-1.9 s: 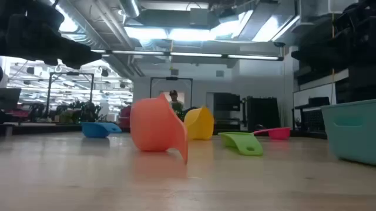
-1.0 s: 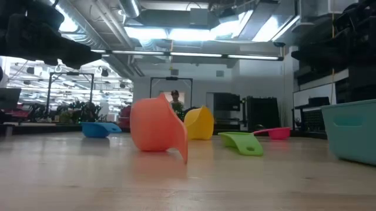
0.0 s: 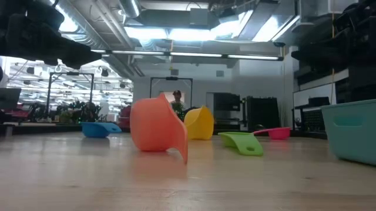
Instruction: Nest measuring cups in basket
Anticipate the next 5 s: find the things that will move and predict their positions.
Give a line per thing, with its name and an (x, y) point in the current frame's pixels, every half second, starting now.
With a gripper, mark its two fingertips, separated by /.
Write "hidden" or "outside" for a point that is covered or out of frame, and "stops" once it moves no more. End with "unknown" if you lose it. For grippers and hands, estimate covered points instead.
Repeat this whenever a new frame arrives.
robot's left gripper: (101, 56)/(91, 50) (101, 29)/(90, 19) (99, 12)/outside (103, 36)/(94, 19) (32, 65)/(37, 38) outside outside outside outside outside outside

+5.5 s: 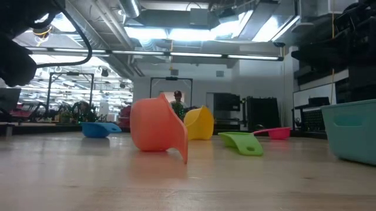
teal measuring cup: hidden hidden hidden hidden (68, 103) (72, 109) (77, 116) (82, 123) stops
robot's left gripper: outside outside outside outside (42, 99)/(42, 99) (74, 112)/(73, 112) (70, 123)/(66, 122) (75, 123)/(69, 121) (80, 119)/(73, 117) (87, 94)/(82, 88) (123, 56)/(121, 50)

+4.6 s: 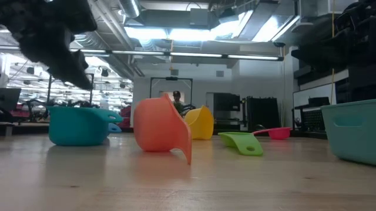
yellow measuring cup: (199, 123) (199, 123) (199, 123) (199, 123) (199, 123) (199, 123) (197, 123) (197, 123) (194, 120) (183, 104) (162, 67)
robot's left gripper: (94, 87)/(89, 81) (128, 51)/(126, 46) (130, 49)/(129, 44) (130, 49)/(129, 44) (130, 49)/(129, 44) (130, 49)/(129, 44) (130, 49)/(128, 44) (130, 49)/(129, 44) (130, 49)/(129, 44) (120, 42)/(117, 33) (36, 61)/(31, 43)
robot's right gripper: (298, 56)/(291, 59) (297, 47)/(291, 51) (285, 39)/(282, 43) (248, 59)/(249, 60) (228, 91)/(229, 89) (207, 108)/(208, 104) (207, 114)/(207, 110) (201, 123)/(202, 118) (200, 120)/(200, 120) (188, 108)/(188, 108) (162, 65)/(162, 65)

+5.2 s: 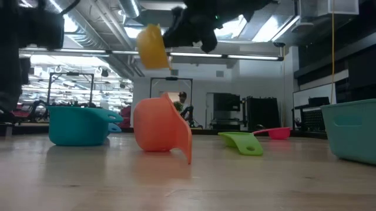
yellow measuring cup: (153, 48) (119, 50) (96, 81) (96, 81) (95, 80) (86, 100) (82, 107) (79, 113) (76, 118) stops
robot's left gripper: (16, 96)/(14, 84) (31, 113)/(32, 108) (31, 114)/(32, 109) (30, 114)/(31, 109) (30, 114)/(31, 109) (30, 114)/(31, 109) (30, 114)/(31, 109) (26, 107)/(26, 99) (37, 105)/(38, 92) (58, 120)/(61, 109) (69, 120)/(73, 110)
robot's right gripper: (155, 49)/(155, 49) (121, 49)/(121, 49) (99, 77)/(99, 76) (99, 78)/(98, 78) (98, 77)/(97, 76) (98, 78)/(96, 74) (95, 75)/(92, 70) (123, 89)/(119, 84) (139, 112)/(133, 108) (134, 121)/(129, 116) (121, 114)/(116, 109)

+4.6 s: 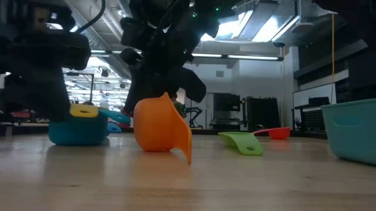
coral measuring cup: (162, 127) (162, 127) (162, 126) (153, 128) (138, 131) (123, 134) (117, 135) stops
robot's left gripper: (64, 120)/(67, 109) (69, 120)/(73, 110) (69, 120)/(73, 110) (70, 119)/(75, 109) (75, 112)/(79, 100) (65, 110)/(68, 97) (76, 104)/(77, 92) (77, 104)/(78, 91) (80, 103)/(82, 91) (81, 102)/(82, 90) (82, 100)/(83, 87)
robot's right gripper: (133, 120)/(127, 116) (121, 114)/(116, 109) (126, 115)/(122, 109) (119, 124)/(114, 118) (118, 122)/(113, 115) (169, 72)/(162, 68) outside/(267, 6) outside/(359, 2) outside/(368, 33) outside outside

